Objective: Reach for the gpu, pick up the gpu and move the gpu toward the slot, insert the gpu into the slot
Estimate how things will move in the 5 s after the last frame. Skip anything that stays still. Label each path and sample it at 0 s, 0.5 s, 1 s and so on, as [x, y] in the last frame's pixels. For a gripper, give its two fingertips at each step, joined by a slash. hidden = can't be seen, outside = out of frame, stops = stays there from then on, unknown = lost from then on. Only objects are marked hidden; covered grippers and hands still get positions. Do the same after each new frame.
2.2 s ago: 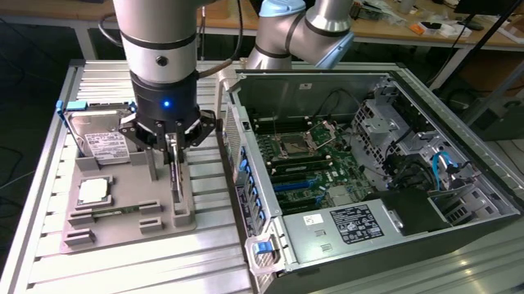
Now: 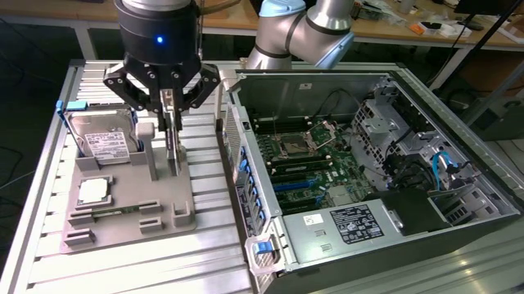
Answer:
graphics card: [172, 137] [171, 130] [170, 122] [170, 114] [171, 110] [173, 107] [182, 106] [195, 105] [208, 105] [222, 104] [233, 104]
gripper: [177, 125]/[165, 126] [176, 117]/[164, 118] [176, 108]/[163, 109] [175, 98]/[161, 99] [174, 92]/[160, 93] [177, 92]/[163, 93] [194, 92]/[181, 92] [210, 92]/[198, 92] [224, 91]/[211, 92] [232, 89]/[220, 89] [241, 88]/[228, 88]

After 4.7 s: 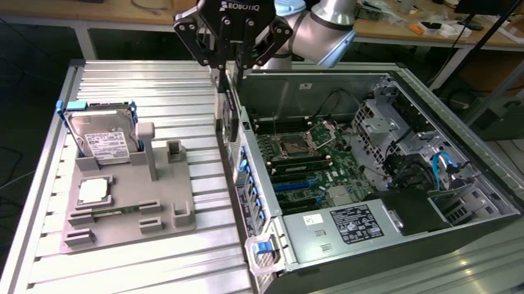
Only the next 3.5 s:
graphics card: [227, 104] [238, 104] [248, 103] [259, 103] [270, 103] [283, 103] [299, 103] [308, 104]
gripper: [235, 88]/[223, 88] [245, 88]/[233, 88] [257, 87]/[245, 88] [265, 87]/[253, 87] [279, 87]/[268, 88] [293, 88]/[283, 88] [307, 88]/[297, 88] [320, 88]/[310, 88]

